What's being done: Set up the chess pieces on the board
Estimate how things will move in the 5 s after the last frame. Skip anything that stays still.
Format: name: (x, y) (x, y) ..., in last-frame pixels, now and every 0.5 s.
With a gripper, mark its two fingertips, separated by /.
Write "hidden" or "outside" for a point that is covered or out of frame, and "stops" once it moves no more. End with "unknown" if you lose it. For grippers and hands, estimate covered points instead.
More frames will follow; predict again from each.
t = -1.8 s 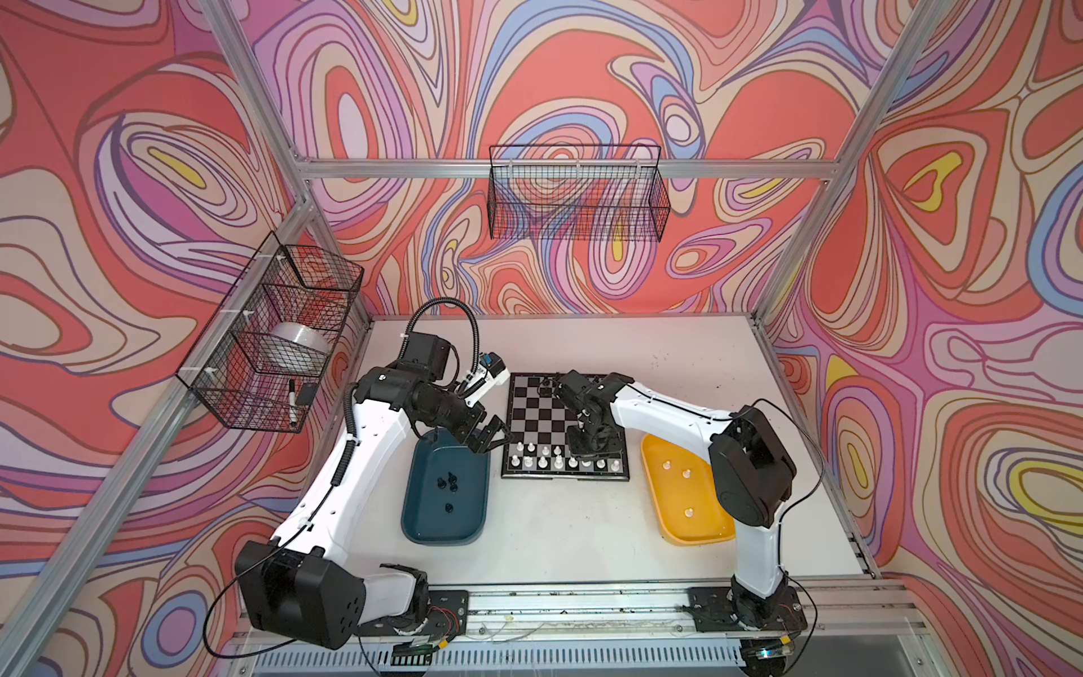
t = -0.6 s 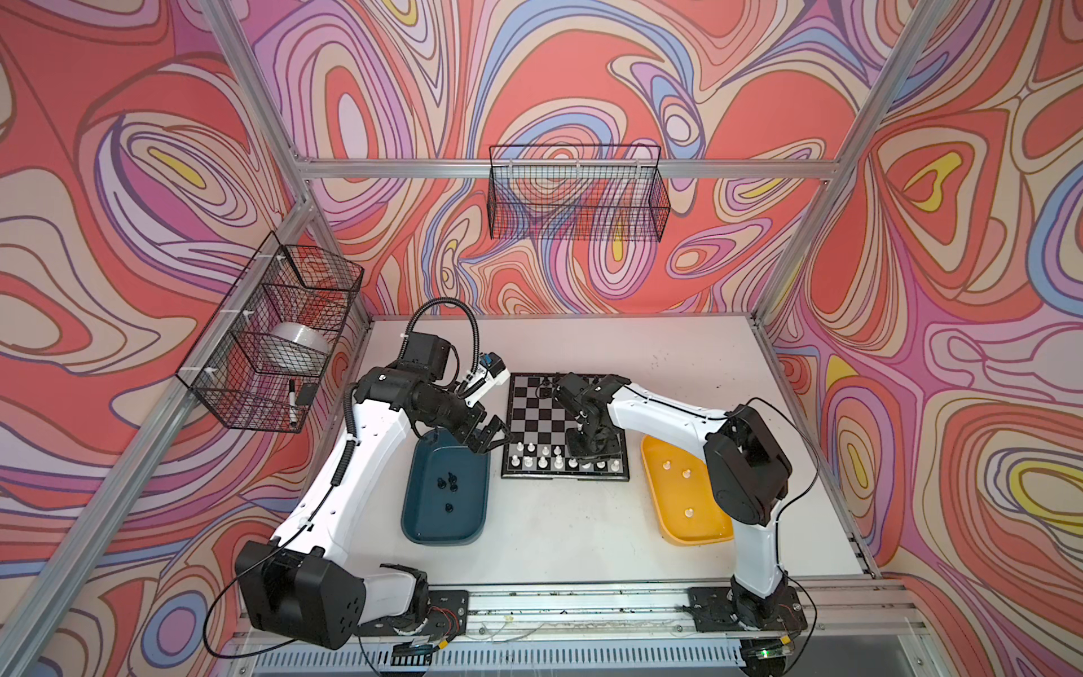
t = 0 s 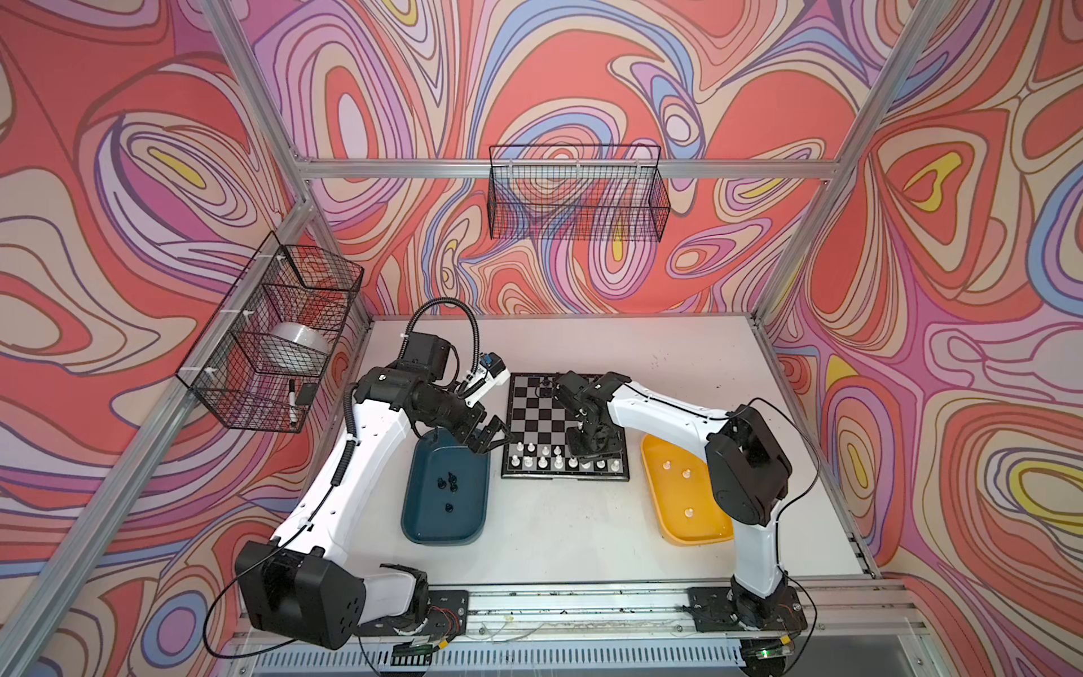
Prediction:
robot's left gripper: (484, 412)/(511, 438) (483, 412)/(510, 438) (482, 412)/(508, 439) (498, 413)/(520, 444) (515, 411)/(534, 443) stops
robot's right gripper: (583, 461)/(593, 460) (581, 458)/(592, 457) (583, 443)/(595, 441) (658, 457)/(670, 459) (685, 499)/(698, 504) (686, 503)/(699, 509) stops

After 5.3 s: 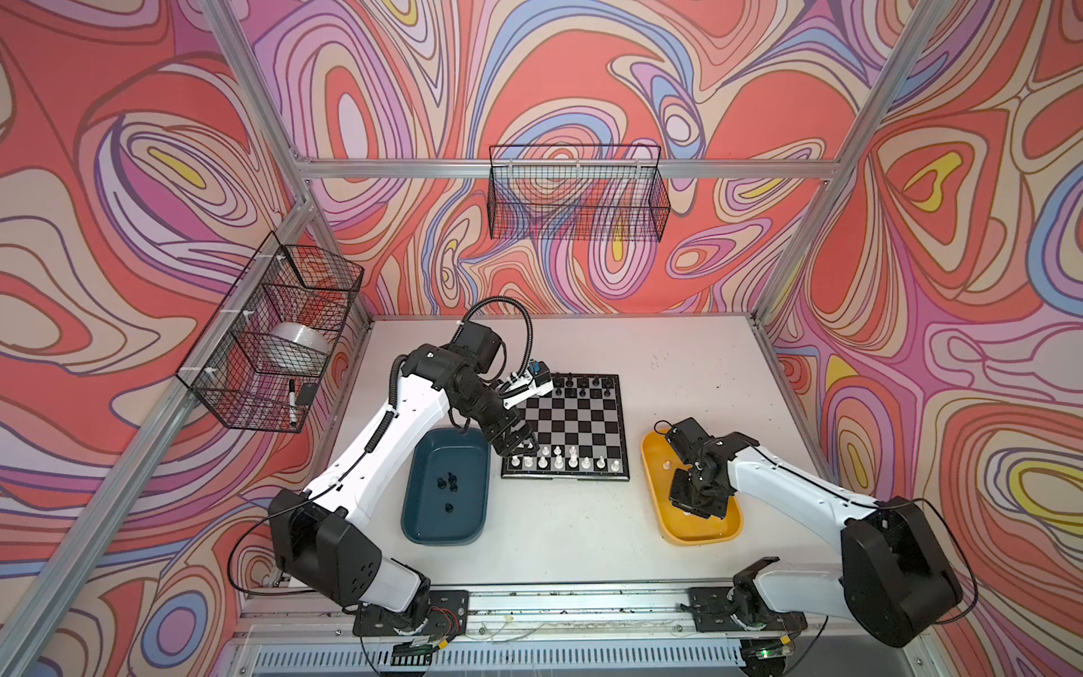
robot's left gripper: (518, 417)/(536, 449) (518, 417)/(536, 449) (516, 420)/(535, 452) (513, 423)/(531, 456) (498, 419)/(521, 449) (488, 419)/(512, 448) stops
robot's right gripper: (686, 509)/(690, 511) (686, 509)/(689, 510) (680, 495)/(683, 496) (675, 477)/(678, 478) (663, 452)/(666, 452) (637, 433)/(640, 433) (607, 432)/(610, 432) (593, 435)/(596, 435) (587, 439)/(590, 439) (584, 445)/(587, 445) (583, 449)/(587, 449)

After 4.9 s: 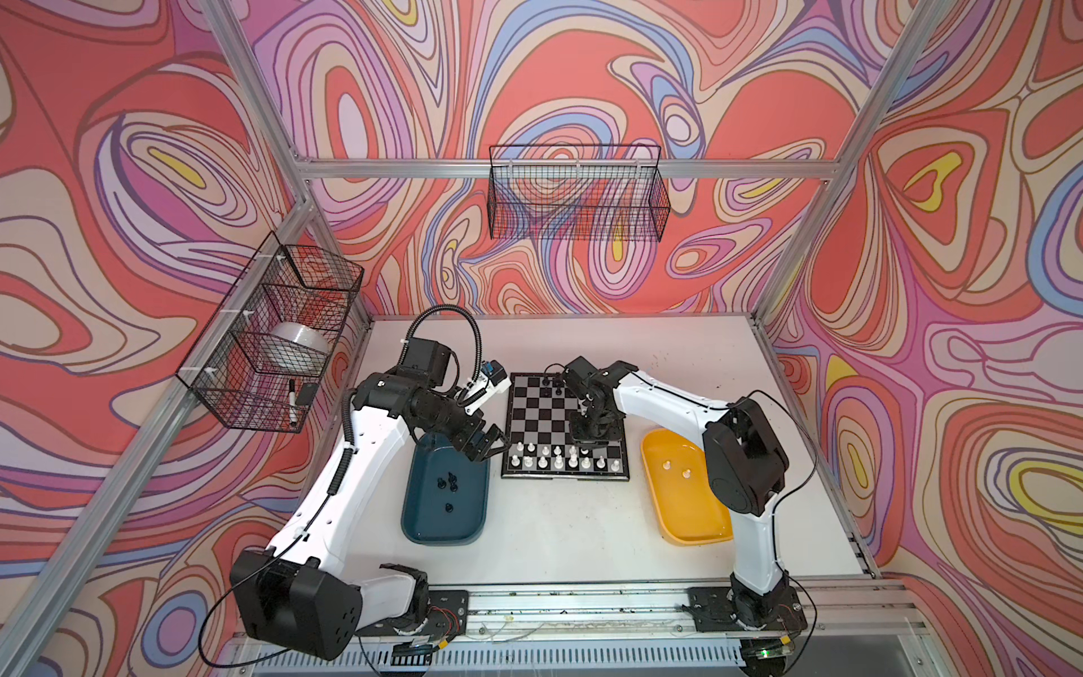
robot's left gripper: (483, 418)/(508, 446) (483, 418)/(508, 446) (482, 418)/(508, 447) (482, 419)/(508, 447) (482, 419)/(508, 447) (483, 419)/(508, 447) (488, 418)/(512, 446) (514, 415)/(533, 443) (534, 417)/(551, 449) stops
robot's right gripper: (583, 448)/(587, 448) (583, 450)/(587, 450) (583, 451)/(588, 451) (581, 450)/(588, 450) (578, 445)/(588, 445) (579, 444)/(591, 444) (582, 422)/(593, 421) (640, 427)/(650, 429) (673, 450)/(683, 454) stops

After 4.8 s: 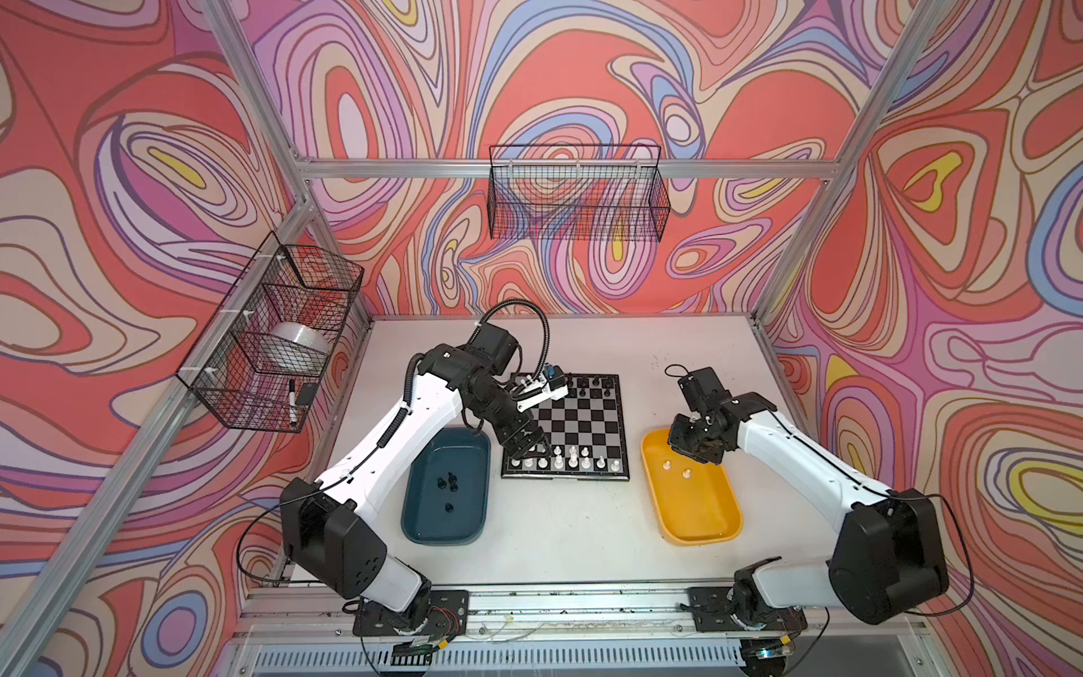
robot's right gripper: (677, 448)/(685, 451) (670, 455)/(677, 458) (666, 459)/(674, 462) (664, 462)/(672, 465) stops

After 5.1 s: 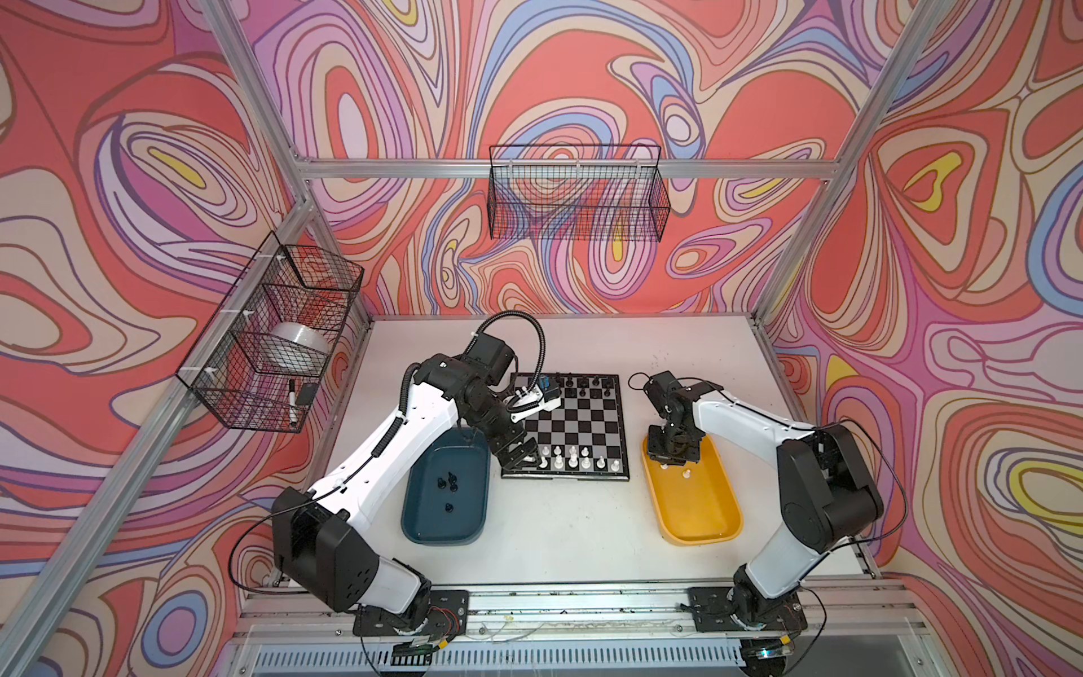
white pawn: (665, 462) hidden hidden hidden hidden hidden hidden (601, 449) stops
robot's left gripper: (521, 429)/(538, 463) (520, 429)/(537, 464) (514, 428)/(533, 462) (505, 425)/(526, 458) stops
robot's right gripper: (662, 463)/(666, 463) (664, 457)/(668, 457) (659, 438)/(663, 438) (640, 425)/(644, 426) (614, 435)/(618, 435) (603, 439)/(606, 439) (597, 443)/(601, 443) (597, 448)/(601, 448) (596, 449)/(600, 448) stops

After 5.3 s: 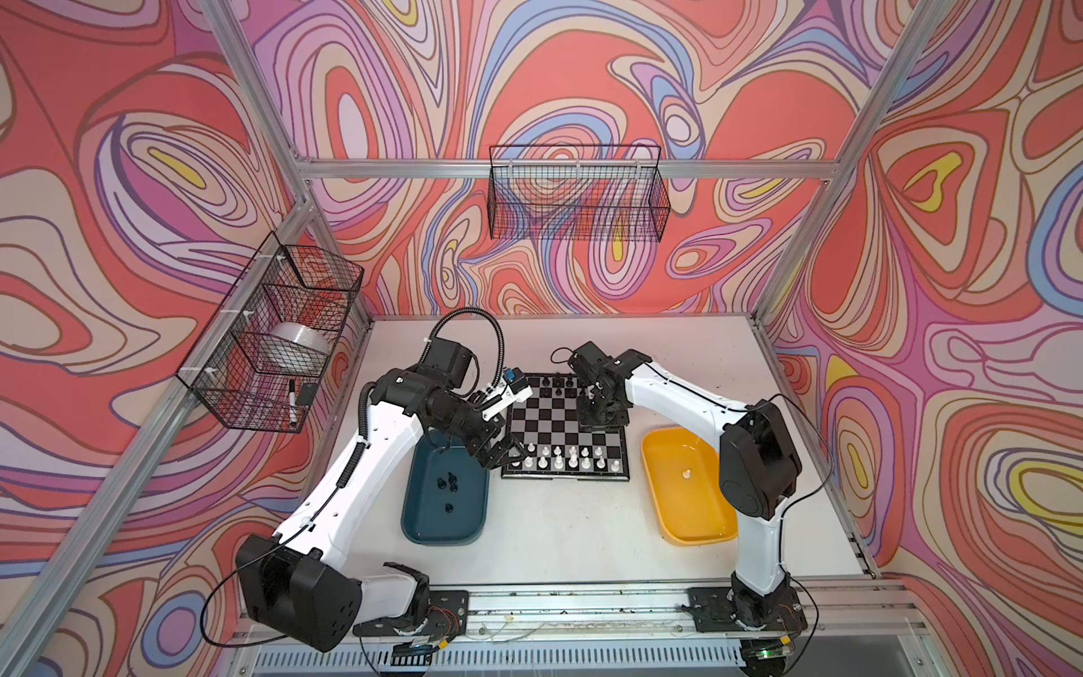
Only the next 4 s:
robot's left gripper: (504, 425)/(524, 456) (526, 432)/(540, 460) (546, 433)/(558, 465) stops
robot's right gripper: (588, 428)/(599, 428) (637, 421)/(646, 423) (680, 450)/(689, 453) (686, 459)/(697, 464) (683, 464)/(693, 468) stops

